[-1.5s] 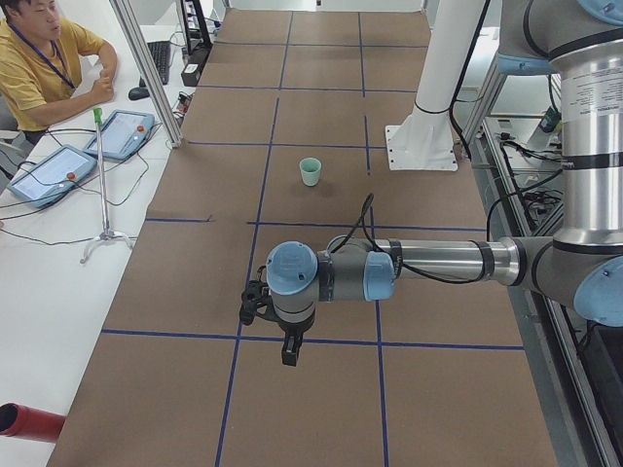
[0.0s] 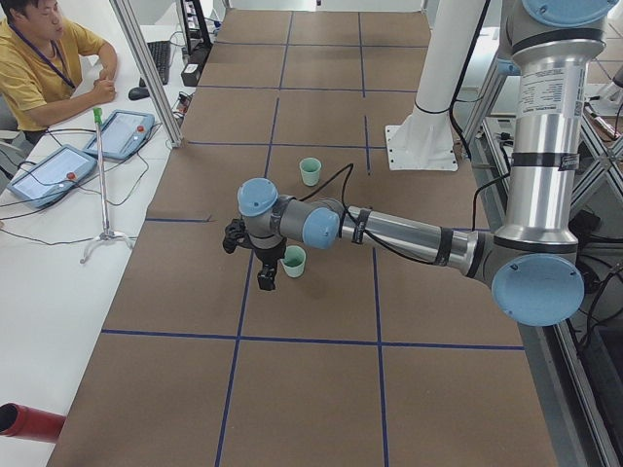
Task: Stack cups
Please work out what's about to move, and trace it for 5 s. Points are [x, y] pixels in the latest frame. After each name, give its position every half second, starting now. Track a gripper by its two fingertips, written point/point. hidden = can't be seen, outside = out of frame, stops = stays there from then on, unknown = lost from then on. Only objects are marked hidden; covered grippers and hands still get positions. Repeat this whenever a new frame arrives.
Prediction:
pale green cup: [293, 262] [293, 262] [292, 258] [290, 246] [288, 234] [289, 202] [289, 165] [299, 164] [310, 167] hidden hidden
robot gripper: [266, 289]/[270, 279] [277, 284]/[281, 272] [285, 276]/[288, 263] [286, 261]/[288, 249] [287, 246]/[288, 236] [291, 210]/[289, 201] [295, 170]/[291, 162] [303, 164]/[302, 158] [311, 162]/[314, 158] [294, 191]/[298, 185] [276, 222]/[281, 213]

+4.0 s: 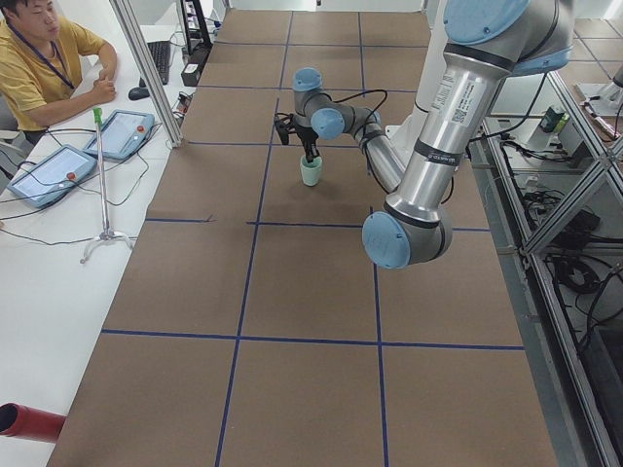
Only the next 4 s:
robot gripper: [311, 161]/[314, 158] [294, 192]/[298, 186] [276, 223]/[281, 214] [264, 267]/[270, 256] [274, 349]/[279, 335] [277, 353]/[282, 339] stops

